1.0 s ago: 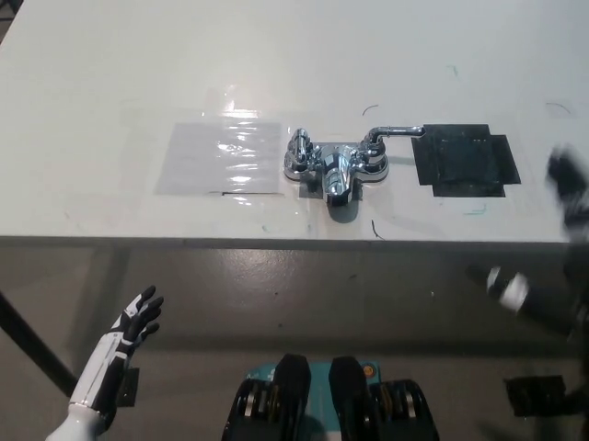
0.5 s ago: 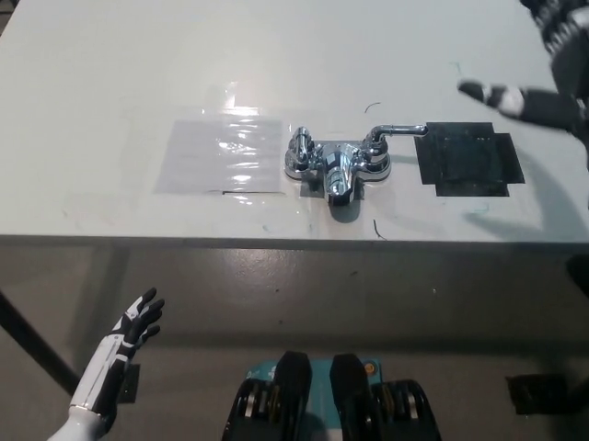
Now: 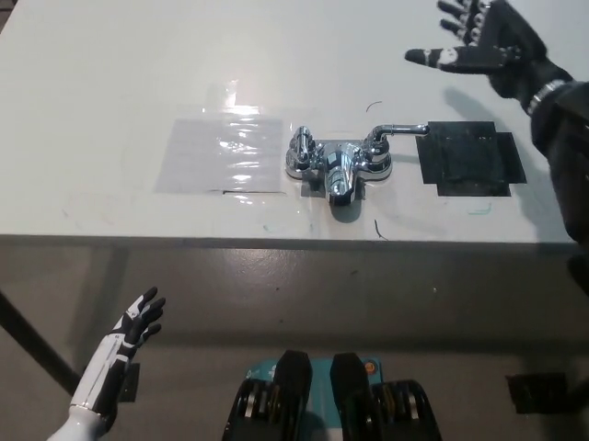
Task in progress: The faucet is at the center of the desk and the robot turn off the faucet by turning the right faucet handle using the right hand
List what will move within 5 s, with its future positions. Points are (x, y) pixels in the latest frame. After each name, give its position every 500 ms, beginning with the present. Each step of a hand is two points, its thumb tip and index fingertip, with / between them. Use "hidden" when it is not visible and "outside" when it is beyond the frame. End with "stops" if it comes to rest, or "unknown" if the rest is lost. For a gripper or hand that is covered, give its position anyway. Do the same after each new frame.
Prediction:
chrome faucet lever handle: (393, 135) (393, 135) (393, 135) (393, 135) (392, 135) (386, 137) (381, 140) (376, 141) stops
left robot hand: (159, 327)/(156, 289) (159, 325)/(156, 287) (160, 324)/(157, 286) (161, 326)/(159, 288) (163, 324)/(160, 287) (163, 320)/(161, 283) (163, 318)/(160, 281) (163, 315)/(161, 277) (163, 312)/(160, 274) (161, 310)/(159, 272) (159, 304)/(157, 267)
right robot hand: (406, 55)/(440, 0) (381, 96)/(411, 29) (369, 121)/(396, 58) (363, 128)/(390, 68) (361, 128)/(389, 69) (354, 138)/(381, 78) (345, 155)/(370, 89) (326, 145)/(361, 75) (313, 135)/(364, 66) (323, 149)/(384, 97) (341, 104)/(424, 54)

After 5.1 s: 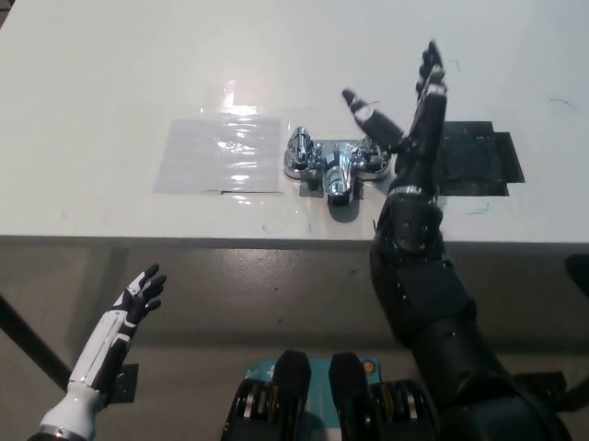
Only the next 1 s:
right robot hand: (345, 92)/(433, 41) (405, 0)/(520, 0) (520, 161)/(587, 115)

